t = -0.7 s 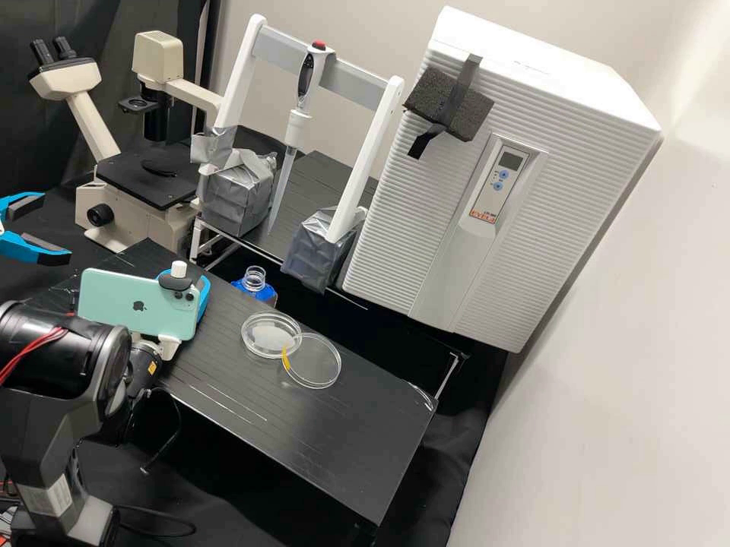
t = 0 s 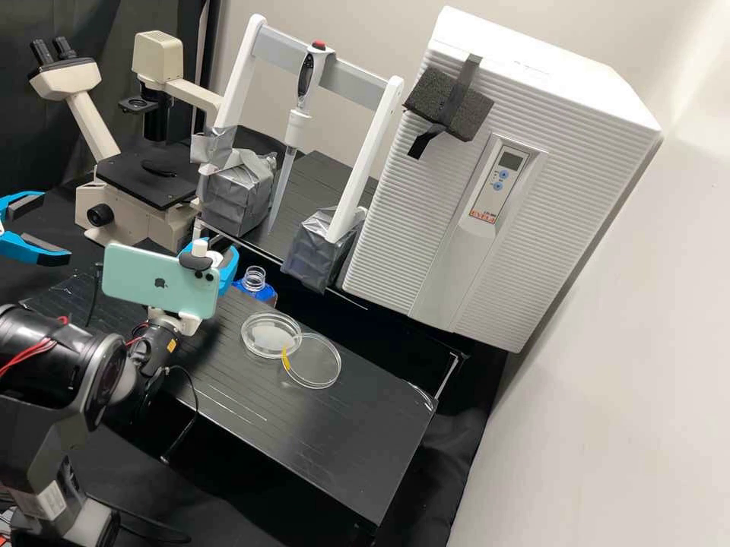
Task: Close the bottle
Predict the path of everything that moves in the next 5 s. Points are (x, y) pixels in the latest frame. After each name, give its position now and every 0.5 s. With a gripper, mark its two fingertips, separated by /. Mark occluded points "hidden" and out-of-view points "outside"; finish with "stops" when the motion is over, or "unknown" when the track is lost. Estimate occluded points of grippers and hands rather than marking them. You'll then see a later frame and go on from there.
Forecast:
robot's right gripper: (230, 252)/(202, 244) (266, 240)/(240, 231) (280, 251)/(255, 243) (280, 254)/(256, 245) (282, 251)/(257, 243) (279, 253)/(255, 245) (279, 255)/(255, 246) (281, 250)/(257, 241) (286, 258)/(262, 249) (286, 256)/(262, 247) (280, 254)/(256, 245)

